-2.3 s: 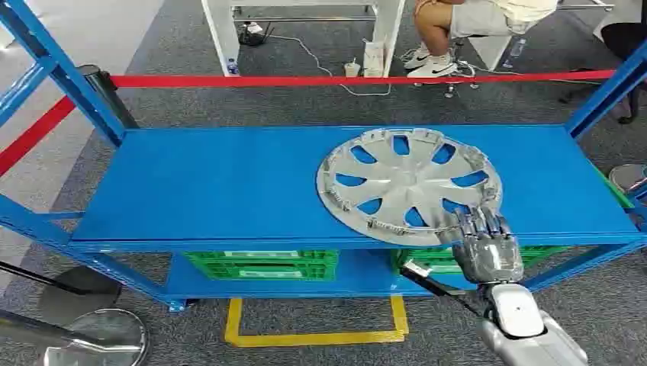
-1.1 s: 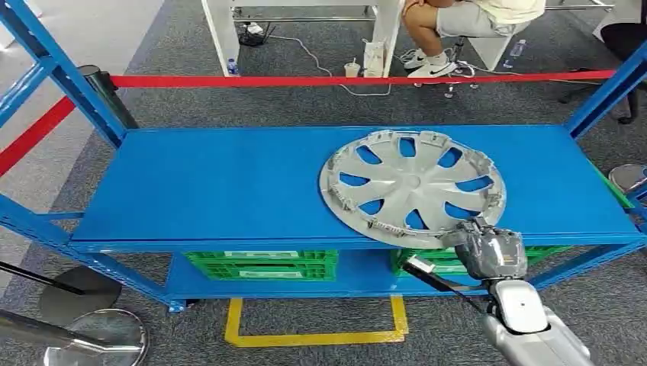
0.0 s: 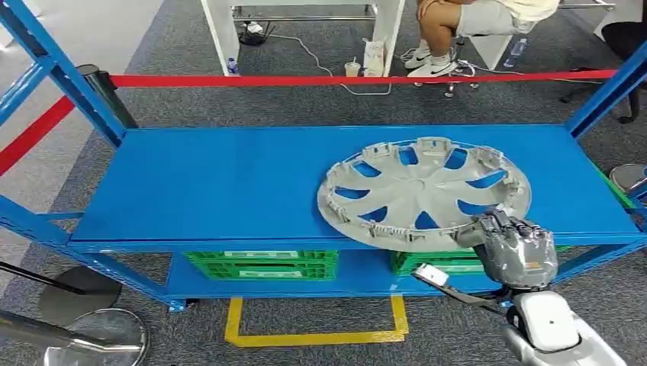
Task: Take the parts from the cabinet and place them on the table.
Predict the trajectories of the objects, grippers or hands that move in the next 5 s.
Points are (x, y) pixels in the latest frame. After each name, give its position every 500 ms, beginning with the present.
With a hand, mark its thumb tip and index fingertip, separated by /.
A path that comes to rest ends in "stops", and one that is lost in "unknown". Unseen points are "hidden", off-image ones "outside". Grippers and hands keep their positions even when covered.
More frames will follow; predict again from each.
grey plastic hubcap: (424, 194) (423, 196) (423, 198) (423, 199) (424, 197) (430, 195) (454, 197) (456, 201) (454, 204) stops
right robot hand: (454, 236)/(478, 216) (453, 238)/(477, 219) (452, 241)/(476, 221) (452, 242)/(476, 222) (458, 239)/(479, 217) (482, 229)/(497, 202) (499, 235)/(517, 209) (501, 239)/(519, 214) (500, 241)/(517, 217) stops

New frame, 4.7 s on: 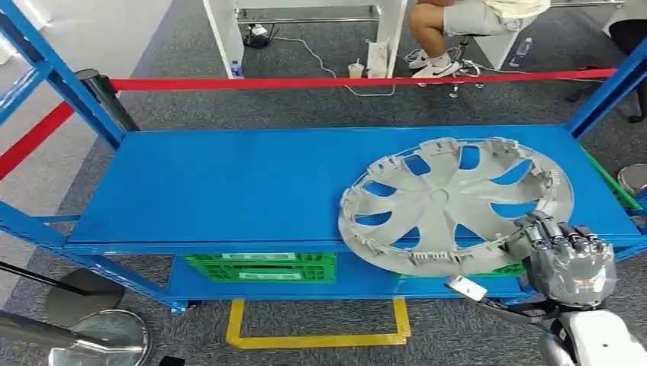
grey plastic hubcap: (456, 206) (454, 207) (453, 208) (454, 206) (452, 208) (455, 211) (456, 214) (461, 216) (466, 215) (469, 213) (463, 216)
right robot hand: (501, 243)/(519, 219) (498, 243)/(517, 220) (494, 244)/(515, 221) (490, 243)/(512, 221) (491, 244)/(512, 222) (495, 244)/(516, 223) (497, 247)/(520, 225) (503, 248)/(525, 227) stops

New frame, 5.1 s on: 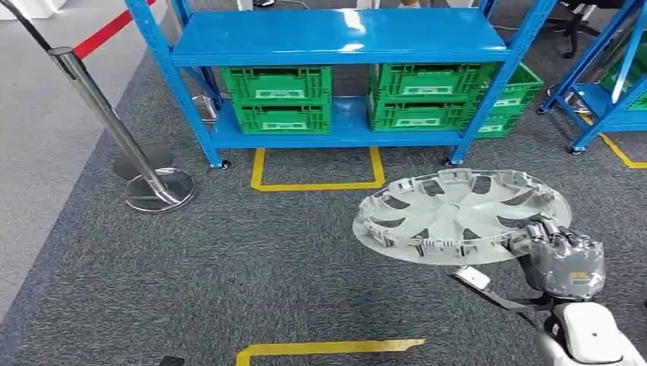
grey plastic hubcap: (462, 216) (462, 215) (461, 215) (468, 216) (476, 215) (477, 210) (475, 208) (471, 206) (467, 202) (464, 198) (456, 189)
right robot hand: (508, 246)/(529, 224) (504, 244)/(525, 223) (506, 241)/(526, 221) (509, 240)/(528, 221) (512, 239)/(530, 220) (514, 234)/(532, 215) (513, 231)/(530, 212) (511, 228)/(527, 209) (507, 224)/(523, 205) (501, 219)/(515, 200) (491, 209)/(505, 191)

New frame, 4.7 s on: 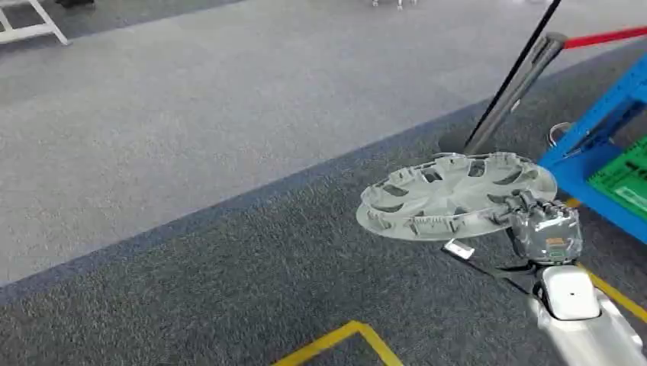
grey plastic hubcap: (457, 196) (455, 185) (447, 176) (435, 170) (432, 164) (430, 163) (428, 162) (430, 158) (434, 153) (437, 152) (435, 140)
right robot hand: (494, 215)/(508, 197) (489, 205)/(502, 187) (482, 197)/(496, 178) (476, 190)/(489, 171) (472, 186)/(485, 166) (472, 185)/(485, 165) (472, 184)/(485, 164) (477, 182)/(491, 160) (483, 179)/(498, 156) (489, 179)/(504, 157) (490, 178)/(508, 152)

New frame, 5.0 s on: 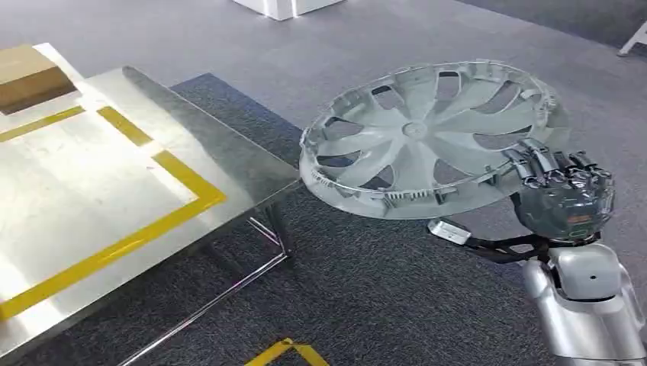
grey plastic hubcap: (435, 140) (443, 137) (445, 136) (440, 140) (434, 142) (430, 144) (426, 147) (419, 150) (379, 175) (371, 180) (358, 176)
white plastic mirror cover: hidden (2, 281) (15, 261) (39, 239) (80, 221) (120, 205) (146, 196) (190, 188) (206, 183) (221, 183) (221, 183)
right robot hand: (490, 178)/(508, 152) (498, 176)/(518, 149) (500, 174)/(521, 148) (497, 175)/(518, 149) (493, 176)/(513, 151) (489, 176)/(508, 152) (483, 177)/(501, 154) (480, 176)/(499, 155) (412, 200)/(421, 182) (409, 209)/(412, 195) (390, 207)/(393, 193)

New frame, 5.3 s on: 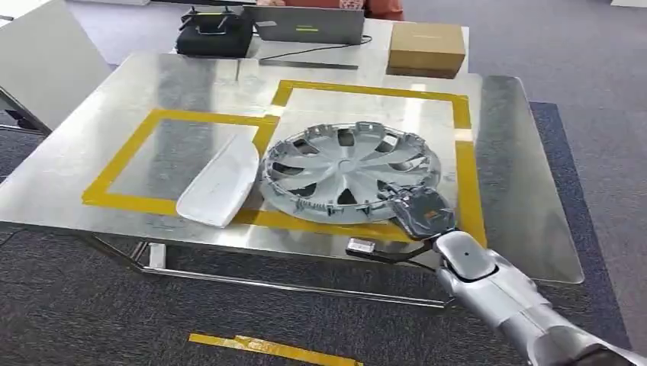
grey plastic hubcap: (350, 173) (328, 167) (318, 168) (316, 170) (314, 172) (326, 174) (348, 177) (412, 188) (481, 210) (535, 232) (574, 260)
white plastic mirror cover: (221, 183) (205, 177) (193, 177) (196, 178) (197, 180) (208, 180) (234, 175) (295, 171) (358, 177) (407, 187) (435, 197)
right robot hand: (378, 206)/(382, 191) (337, 203)/(339, 180) (330, 216)/(323, 170) (336, 203)/(341, 158) (346, 193)/(363, 146) (364, 196)/(388, 144) (370, 199)/(396, 146) (373, 203)/(402, 151) (378, 209)/(409, 157) (384, 213)/(415, 161) (394, 214)/(427, 164)

